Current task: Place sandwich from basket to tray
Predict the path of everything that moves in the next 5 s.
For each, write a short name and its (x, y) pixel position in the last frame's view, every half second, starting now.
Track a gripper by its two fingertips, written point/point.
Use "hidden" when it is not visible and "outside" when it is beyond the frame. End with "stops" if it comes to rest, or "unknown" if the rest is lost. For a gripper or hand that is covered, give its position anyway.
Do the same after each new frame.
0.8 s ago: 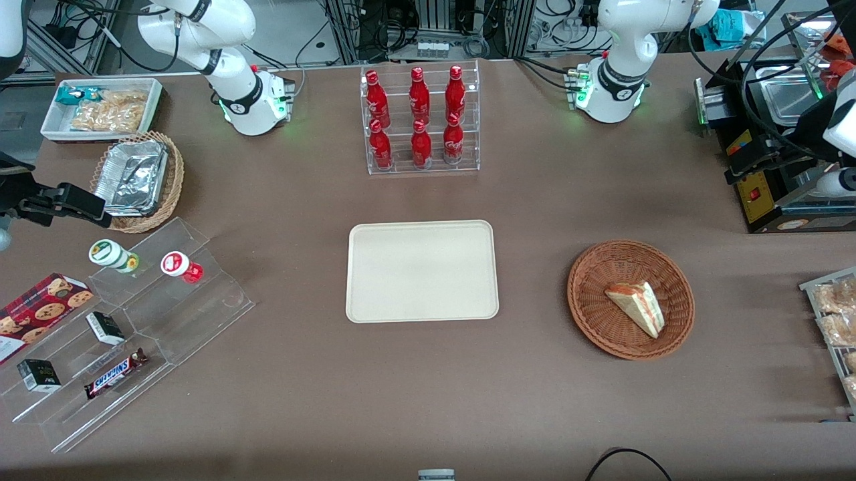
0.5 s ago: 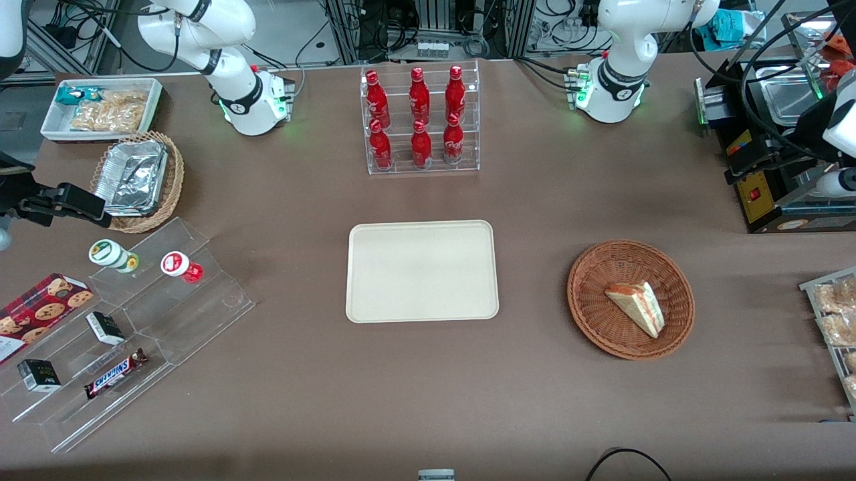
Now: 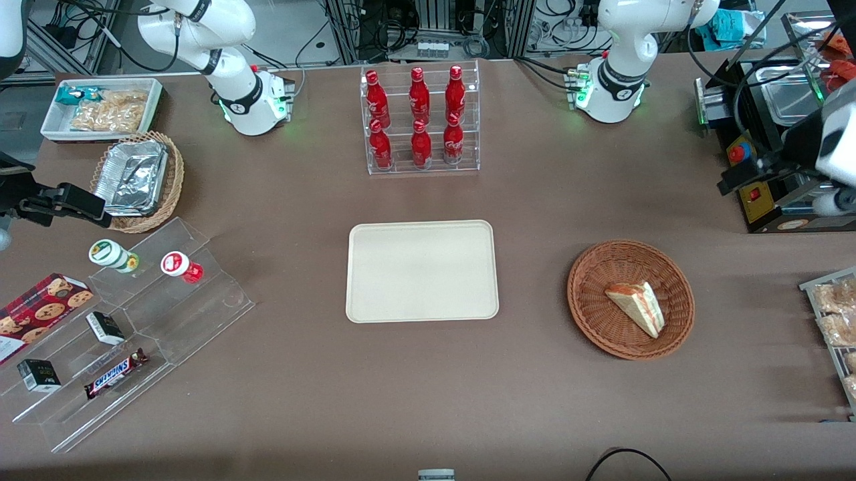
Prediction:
triangular sandwich: (638, 306) (638, 306) (638, 306) (638, 306) (622, 297) (573, 284) (497, 277) (421, 270) (415, 271) (420, 271) (423, 271)
gripper: (723, 190)/(773, 176) (678, 267)/(712, 239) (638, 306)/(665, 279) (625, 305)/(650, 280) (627, 301)/(638, 290) (556, 270)/(565, 263) (461, 259)/(470, 255) (411, 251)/(421, 252) (413, 254)/(422, 255) (419, 257)/(429, 257) (413, 258)/(439, 256)

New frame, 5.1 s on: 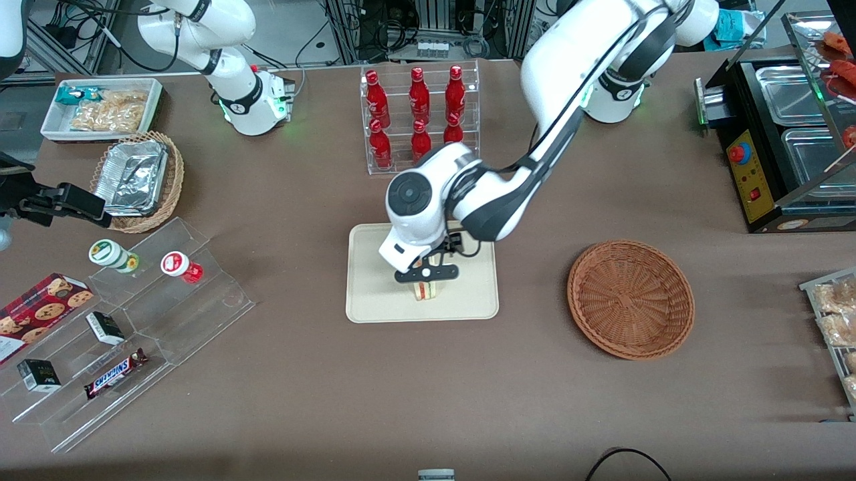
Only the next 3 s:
gripper: (415, 257)/(450, 253) (494, 250)/(539, 245) (600, 210)/(653, 204) (675, 186)/(732, 182) (678, 185)/(736, 181) (690, 187)/(748, 181) (687, 186)/(742, 181)

